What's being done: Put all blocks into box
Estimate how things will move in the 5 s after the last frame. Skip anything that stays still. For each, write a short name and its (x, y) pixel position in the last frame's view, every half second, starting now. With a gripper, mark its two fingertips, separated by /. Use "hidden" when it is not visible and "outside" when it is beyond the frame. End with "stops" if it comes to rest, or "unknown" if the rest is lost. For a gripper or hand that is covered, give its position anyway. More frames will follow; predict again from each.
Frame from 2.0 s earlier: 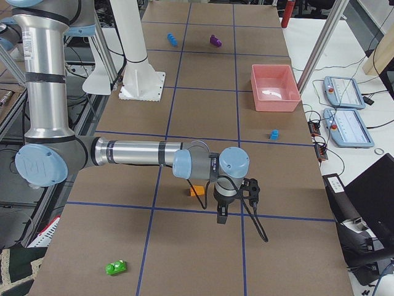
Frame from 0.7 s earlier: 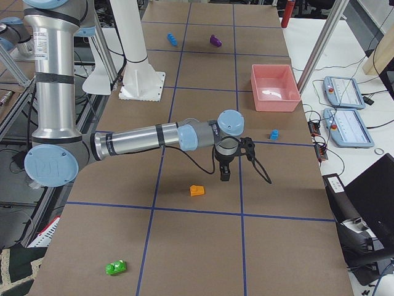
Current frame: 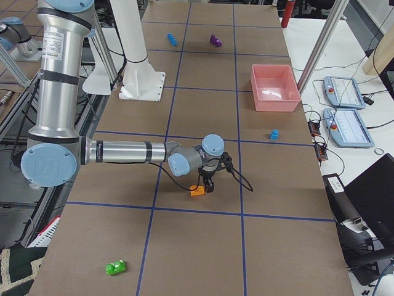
orange block: (197, 191) (197, 191) (201, 186) (206, 179) (212, 172) (235, 134) (249, 111) (256, 100) (264, 90) (269, 84) (273, 82)
robot's left gripper: outside/(231, 2) outside/(231, 2) outside/(231, 2) outside/(231, 2) (234, 2)/(230, 8) (226, 17)/(222, 22) (220, 31)/(215, 36) (219, 38)/(214, 43) (218, 40)/(213, 44) (216, 41)/(213, 45) (215, 41)/(213, 43)
robot's right gripper: (201, 173)/(207, 190) (192, 180)/(197, 197) (193, 184)/(195, 195) (195, 186)/(196, 192) (208, 169)/(209, 176) (235, 129)/(235, 136) (247, 100)/(247, 105) (257, 85)/(257, 90) (261, 82)/(262, 87) (265, 82)/(266, 86) (268, 79)/(269, 84)

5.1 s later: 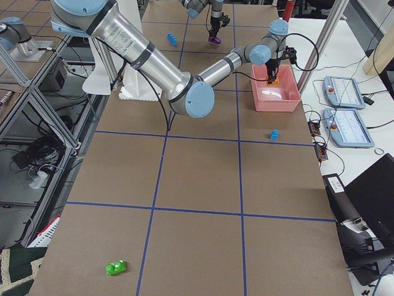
orange block: (273, 81) (275, 88) (277, 95) hidden hidden hidden hidden hidden hidden hidden (278, 99)
purple block: (215, 40) (221, 33) (227, 27) (241, 28) (259, 37) (265, 46) (271, 55) (271, 70) (266, 84) stops
small blue block: (274, 134) (274, 134) (274, 134) (274, 134) (274, 134) (274, 134) (274, 134) (274, 135) (276, 129) (278, 105) (280, 82)
robot's left gripper: (215, 41)/(213, 43) (213, 33)/(211, 35) (220, 27)/(218, 28) (239, 28)/(239, 29) (258, 40)/(259, 41) (270, 52)/(271, 53) (272, 59)/(273, 61) (271, 63)/(272, 65) (269, 63)/(271, 67) (267, 54)/(270, 59) (249, 32)/(250, 38)
robot's right gripper: (268, 79)/(269, 84) (273, 79)/(275, 83) (276, 74)/(279, 84) (278, 82)/(283, 93) (278, 112)/(287, 124) (276, 125)/(284, 137) (272, 126)/(278, 138) (270, 132)/(274, 141) (275, 133)/(277, 138) (284, 103)/(286, 107) (275, 78)/(275, 82)

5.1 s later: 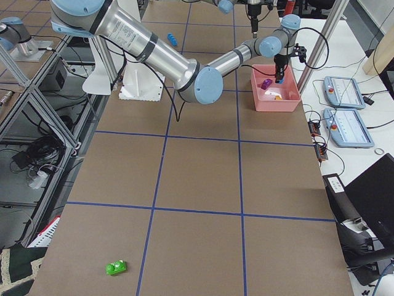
small blue block: (280, 80) (280, 80) (280, 81) (280, 82) (273, 88) (266, 94) stops
long blue block: (172, 39) (172, 39) (172, 39) (172, 39) (172, 39) (172, 39) hidden hidden hidden (172, 38) (182, 32)
robot's left gripper: (246, 31)/(246, 36) (218, 19)/(215, 26) (196, 24)/(191, 31) (180, 29)/(174, 34) (177, 35)/(170, 40) (177, 37)/(170, 43) (176, 38)/(169, 43) (176, 38)/(170, 44) (174, 41)/(170, 44) (172, 39)/(169, 41) (175, 31)/(172, 33)
robot's right gripper: (274, 77)/(274, 82) (274, 80)/(274, 84) (276, 82)/(276, 86) (276, 83)/(276, 87) (275, 83)/(275, 87) (277, 78)/(277, 87) (281, 71)/(282, 82) (279, 58)/(280, 68) (280, 51)/(282, 61) (281, 54)/(288, 62) (251, 100)/(258, 112)

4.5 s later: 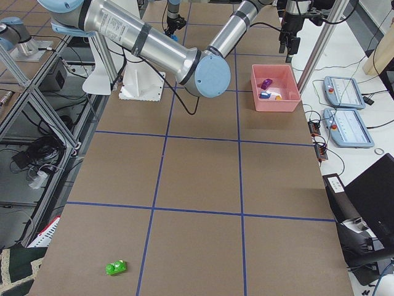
long blue block: (172, 38) (182, 32) (194, 28) (224, 36) (254, 45) (274, 53) (275, 60) (276, 64) (277, 69) (274, 81) (271, 92)
green block: (116, 268) (116, 268) (116, 268) (116, 268) (116, 268) (116, 268) (116, 268) (116, 268) (116, 267) (122, 264) (127, 261)
robot's left gripper: (172, 39)/(169, 41) (175, 31)/(173, 33) (194, 29)/(193, 31) (228, 28)/(228, 31) (261, 41)/(261, 43) (275, 55)/(276, 57) (276, 62)/(277, 64) (275, 64)/(276, 67) (277, 65)/(279, 67) stops
robot's right gripper: (281, 54)/(287, 63) (251, 101)/(258, 113) (219, 148)/(225, 163) (188, 187)/(194, 206) (167, 218)/(174, 239) (153, 240)/(160, 262) (139, 242)/(143, 265) (121, 247)/(124, 271) (116, 253)/(118, 277) (118, 259)/(120, 274) (129, 257)/(130, 264)

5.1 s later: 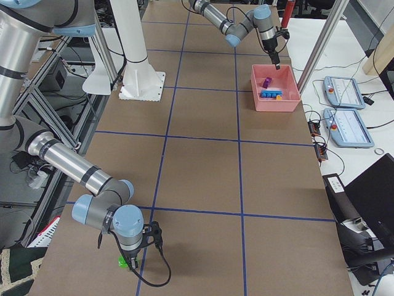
green block: (128, 261) (185, 222) (230, 179) (253, 131) (266, 103) (267, 100) (268, 97) stops
robot's left gripper: (275, 65)/(278, 70) (267, 62)/(270, 68) (255, 43)/(256, 52) (240, 29)/(239, 37) (236, 15)/(231, 23) (235, 7)/(230, 15) (236, 2)/(230, 9) outside/(230, 5) outside/(228, 2) outside/(224, 2) outside/(221, 1)
robot's right gripper: (131, 255)/(132, 262) (181, 221)/(183, 229) (240, 170)/(242, 177) (263, 112)/(265, 117) (275, 88)/(276, 92) (279, 81)/(280, 85) (279, 76)/(281, 83) (282, 67)/(286, 78) (270, 106)/(277, 119) (239, 161)/(246, 179) (211, 193)/(215, 214)

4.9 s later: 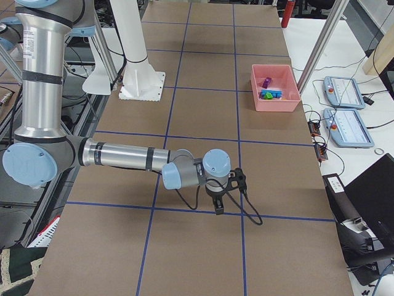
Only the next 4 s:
robot's right gripper: (213, 190)/(217, 211) (213, 191)/(215, 213) (212, 182)/(211, 204) (211, 177)/(211, 199) (210, 174)/(210, 196) (212, 173)/(213, 194) (213, 182)/(213, 204) (212, 185)/(212, 208) (212, 186)/(212, 208)

